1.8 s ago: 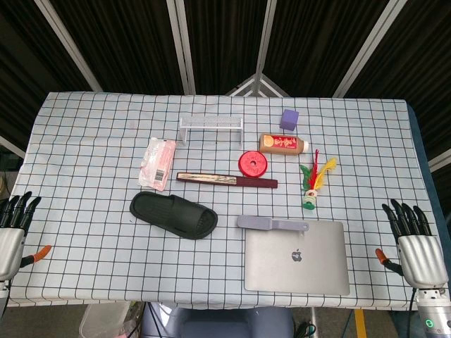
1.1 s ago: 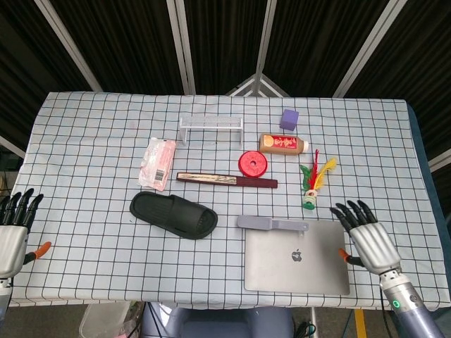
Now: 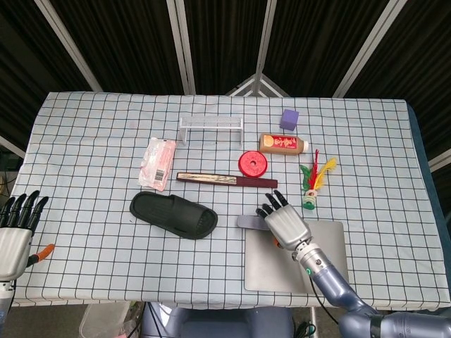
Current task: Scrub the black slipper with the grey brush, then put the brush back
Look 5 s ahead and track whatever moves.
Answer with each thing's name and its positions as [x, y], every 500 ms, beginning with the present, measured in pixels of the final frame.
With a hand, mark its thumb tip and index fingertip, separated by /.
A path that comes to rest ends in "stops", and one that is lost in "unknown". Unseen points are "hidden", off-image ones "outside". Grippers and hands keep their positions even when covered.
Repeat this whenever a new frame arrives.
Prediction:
grey brush: [271, 224] [271, 224] [272, 224] [272, 224] [271, 223] [268, 223] [262, 223] [249, 221] [238, 219] [232, 218] [226, 217]
left robot hand: [54, 245]/[47, 197] [52, 244]/[46, 196] [51, 243]/[45, 196] [50, 245]/[44, 197] [49, 245]/[43, 197] [50, 246]/[46, 199] [70, 240]/[73, 202] [100, 229]/[114, 203] [117, 227]/[133, 204] [124, 231]/[138, 212] [125, 232]/[137, 215]
right robot hand: [275, 238]/[257, 210] [266, 237]/[250, 210] [260, 236]/[245, 211] [259, 235]/[245, 212] [258, 235]/[244, 214] [255, 236]/[241, 214] [249, 236]/[236, 215] [237, 236]/[223, 214] [226, 234]/[213, 211] [219, 232]/[207, 209] [214, 231]/[200, 208]

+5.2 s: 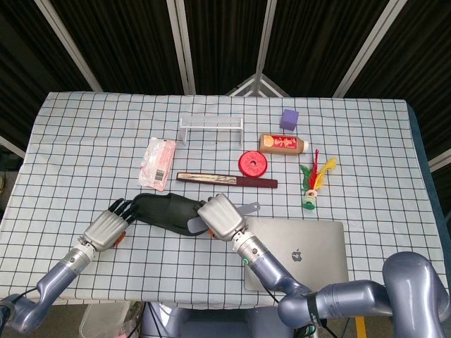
grey brush: [222, 217] [206, 217] [204, 216] [203, 213] [211, 208] [204, 215] [197, 221] [202, 222] [215, 213] [228, 206] [233, 203]
black slipper: [174, 214] [174, 214] [174, 214] [175, 214] [176, 214] [175, 213] [180, 218] [183, 218] [185, 211] stops
left robot hand: [125, 232]/[137, 215] [125, 232]/[137, 215] [126, 232]/[138, 215] [127, 232]/[139, 214] [128, 232]/[140, 214] [129, 231]/[140, 213] [133, 232]/[145, 215] [134, 234]/[147, 217] [135, 236]/[147, 219] [133, 236]/[145, 219] [131, 239]/[144, 219]
right robot hand: [210, 231]/[197, 208] [193, 233]/[179, 210] [189, 231]/[176, 210] [185, 229]/[175, 208] [195, 224]/[187, 202] [183, 232]/[174, 213] [174, 239]/[161, 220] [179, 238]/[168, 218] [190, 227]/[181, 206] [203, 220]/[195, 198] [207, 217]/[197, 194]

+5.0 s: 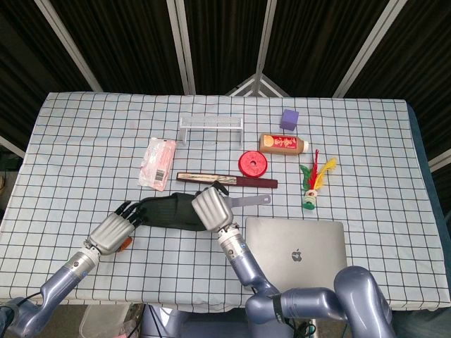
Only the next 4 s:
grey brush: [233, 203] [264, 194] [293, 198] [304, 213] [300, 212] [294, 213] [290, 204] stops
left robot hand: [131, 239]/[144, 219] [124, 237]/[139, 207] [95, 232]/[105, 189] [97, 230]/[109, 188] [99, 231]/[111, 189] [98, 232]/[110, 190] [98, 233]/[109, 190] [90, 234]/[99, 190] [41, 249]/[28, 199]
right robot hand: [207, 217]/[197, 194] [237, 206]/[229, 181] [273, 202]/[264, 178] [286, 217]/[278, 193] [281, 218]/[273, 193] [274, 218]/[263, 190] [269, 215]/[256, 192] [273, 224]/[256, 195] [351, 251]/[355, 209]

